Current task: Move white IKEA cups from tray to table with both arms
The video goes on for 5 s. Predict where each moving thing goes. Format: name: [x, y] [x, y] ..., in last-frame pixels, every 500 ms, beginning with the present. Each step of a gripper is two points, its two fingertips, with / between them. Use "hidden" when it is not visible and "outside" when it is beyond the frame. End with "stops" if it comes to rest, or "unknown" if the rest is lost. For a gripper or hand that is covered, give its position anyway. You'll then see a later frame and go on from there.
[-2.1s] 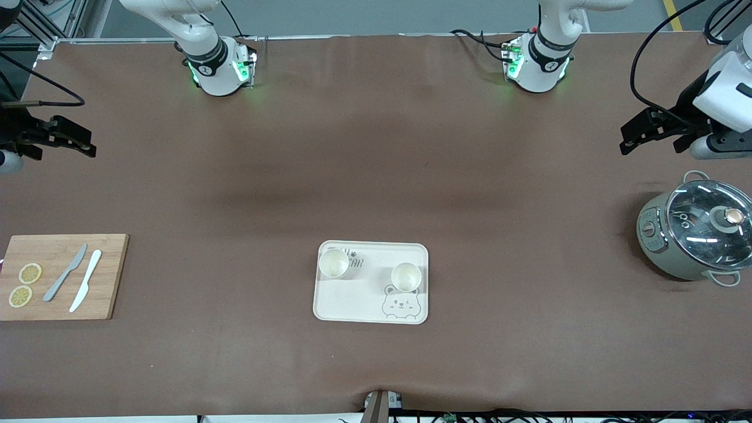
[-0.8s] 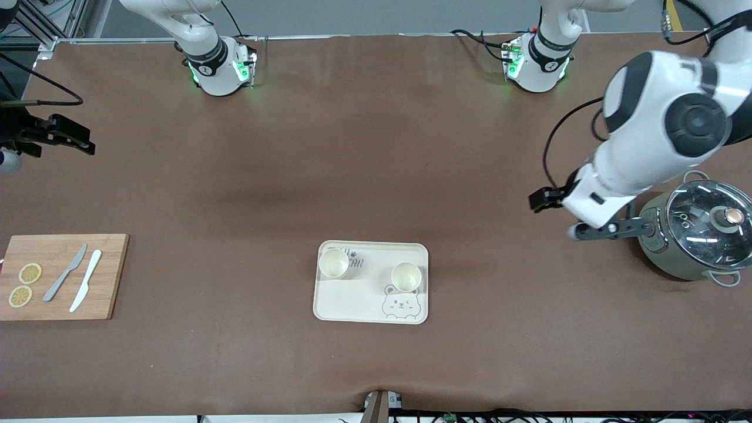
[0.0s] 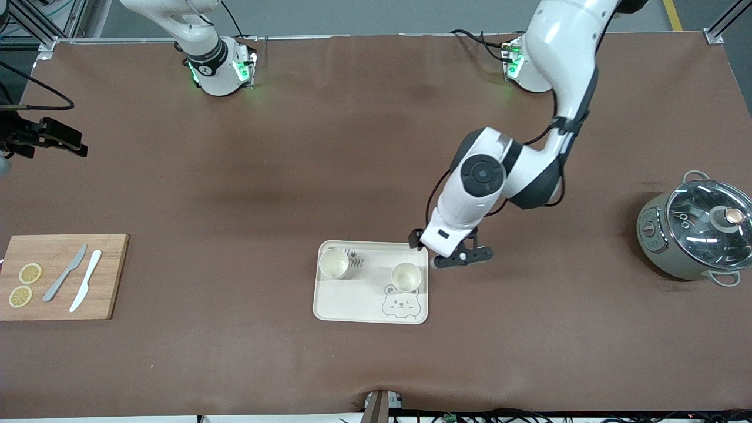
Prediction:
white cup: [407, 277] [407, 277] [407, 277] [415, 283] [454, 290] [518, 276] [550, 258] [553, 253] stops
white cup: [335, 263] [335, 263] [335, 263] [335, 263] [335, 263] [335, 263] [335, 263] [335, 263] [331, 262] [286, 253] [220, 239]
robot's left gripper: [419, 248]/[452, 242] [414, 274]/[442, 269] [412, 280]/[432, 276] [420, 284]/[421, 283] [459, 293]/[460, 293] [534, 275]/[535, 274] [560, 253]/[561, 252] [563, 247]/[583, 238] [588, 241]/[618, 227] [619, 236]/[649, 219] [611, 214]/[645, 197]
robot's right gripper: [36, 154]/[85, 153] [56, 169]/[102, 168] [80, 194]/[122, 193] [118, 208]/[154, 212] [184, 236]/[215, 250] [254, 250]/[279, 271] [299, 247]/[320, 266] [315, 252]/[327, 263] [326, 257]/[327, 257] [293, 248]/[294, 248] [199, 235]/[199, 235]

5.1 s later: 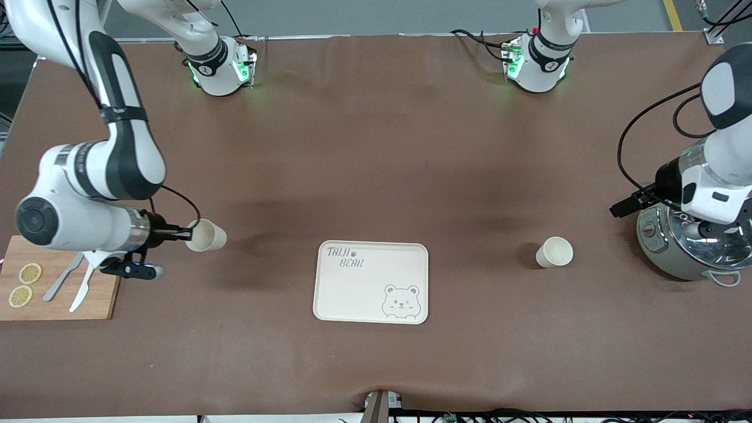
white cup: [206, 236] [167, 234] [165, 227] stops
robot's left gripper: [615, 212]/[649, 195] [640, 183]/[679, 165] [659, 159]/[708, 149] [667, 157]/[718, 150] [666, 152]/[717, 145] [664, 149]/[715, 142] [659, 149]/[710, 143] [658, 149]/[708, 144] [641, 147]/[692, 143] [639, 142]/[690, 139] [642, 138]/[693, 135]
robot's right gripper: [187, 234]/[188, 234] [149, 234]/[150, 234] [147, 228]/[147, 228] [148, 225]/[150, 224] [135, 223]/[158, 220] [96, 233]/[131, 226] [56, 230]/[99, 221] [30, 170]/[82, 159] [29, 145]/[82, 137] [25, 137]/[75, 132] [24, 138]/[75, 133]

